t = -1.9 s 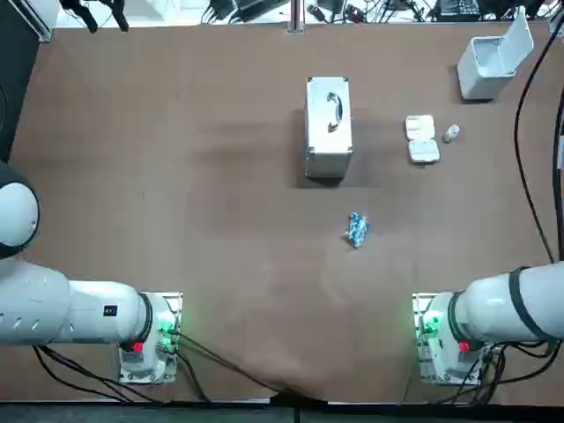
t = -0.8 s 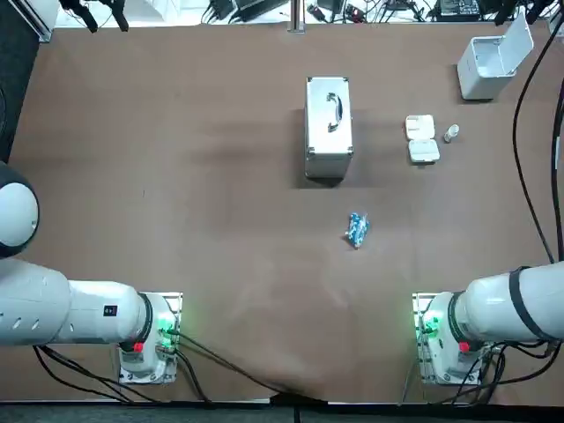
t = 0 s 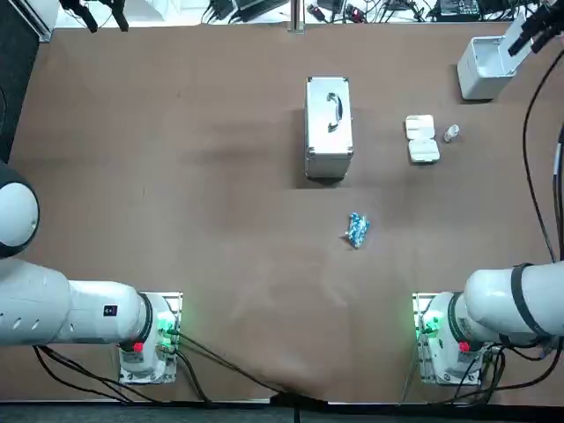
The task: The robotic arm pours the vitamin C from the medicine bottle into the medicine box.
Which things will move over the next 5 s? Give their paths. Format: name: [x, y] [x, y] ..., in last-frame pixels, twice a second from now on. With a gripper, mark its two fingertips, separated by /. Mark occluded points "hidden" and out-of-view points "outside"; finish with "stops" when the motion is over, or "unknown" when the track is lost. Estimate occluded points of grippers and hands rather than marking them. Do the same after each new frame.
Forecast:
right gripper: [511, 54]/[535, 51] [514, 73]/[530, 67] [509, 85]/[516, 71] [498, 93]/[503, 75] [489, 105]/[492, 84] [479, 118]/[481, 94] [471, 125]/[474, 102] [463, 133]/[466, 109] [456, 139]/[459, 115] [453, 144]/[456, 121] [452, 144]/[456, 121]

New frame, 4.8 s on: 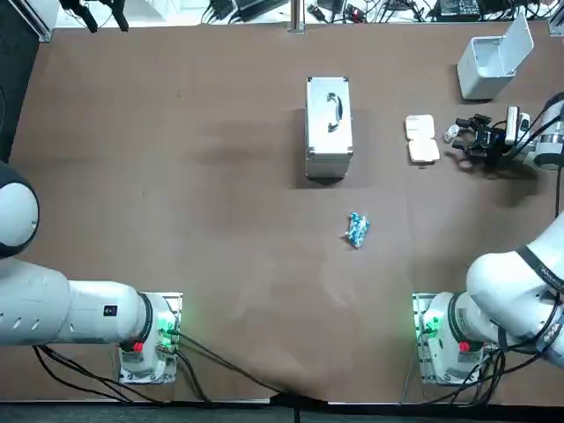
small white medicine bottle: [451, 133] [451, 133] [451, 133] [451, 133] [451, 133] [451, 132] [451, 131] [451, 131] [453, 125] [457, 111] [455, 113]
right gripper: [452, 145]/[456, 122] [452, 143]/[456, 120] [452, 141]/[456, 118] [451, 139]/[454, 118] [447, 139]/[451, 120] [445, 137]/[449, 121] [445, 136]/[449, 122] [445, 136]/[449, 122] [447, 131]/[450, 117] [450, 117]/[452, 103] [448, 120]/[450, 106]

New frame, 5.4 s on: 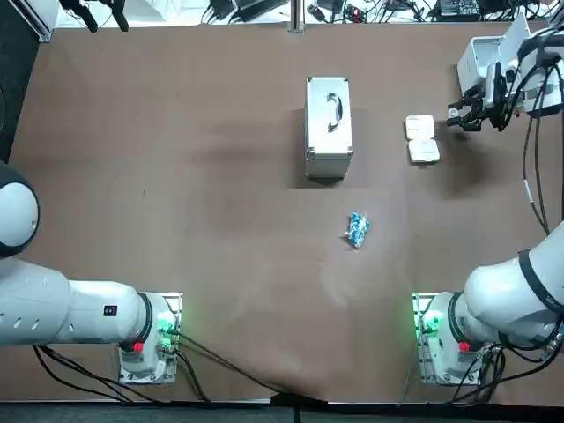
small white medicine bottle: [453, 115] [449, 112] [447, 107] [438, 105] [436, 107] [431, 113] [426, 118] [426, 118] [425, 121] stops
right gripper: [447, 123]/[449, 108] [443, 120]/[445, 105] [441, 115]/[443, 100] [435, 116]/[436, 100] [437, 117]/[434, 101] [435, 121]/[428, 106] [431, 124]/[423, 111] [431, 124]/[422, 111] [431, 126]/[421, 114] stops

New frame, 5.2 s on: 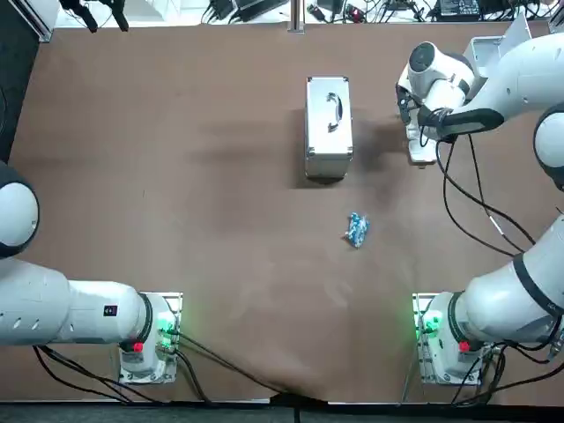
small white medicine bottle: [423, 124] [428, 118] [434, 111] [441, 107] [447, 104] [451, 104] [454, 111] [455, 123] [452, 131] [449, 134] [449, 135]
right gripper: [430, 128]/[418, 118] [432, 125]/[425, 111] [434, 122]/[432, 104] [439, 117]/[439, 100] [443, 114]/[444, 97] [445, 112]/[447, 96] [448, 119]/[450, 103] [448, 130]/[451, 114] [446, 137]/[449, 121] [444, 139]/[447, 123] [446, 137]/[449, 118]

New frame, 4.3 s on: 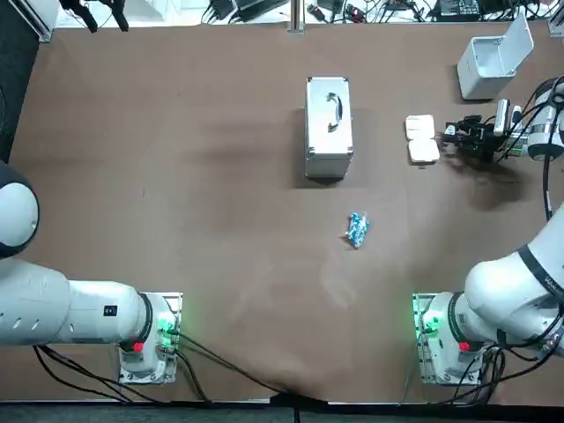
right gripper: [443, 139]/[446, 124] [445, 138]/[448, 119] [449, 135]/[452, 115] [463, 123]/[466, 103] [469, 111]/[475, 93] [467, 100]/[477, 87] [467, 85]/[484, 77] [467, 70]/[491, 66] [483, 48]/[512, 45] [501, 28]/[533, 26] [507, 17]/[539, 16]

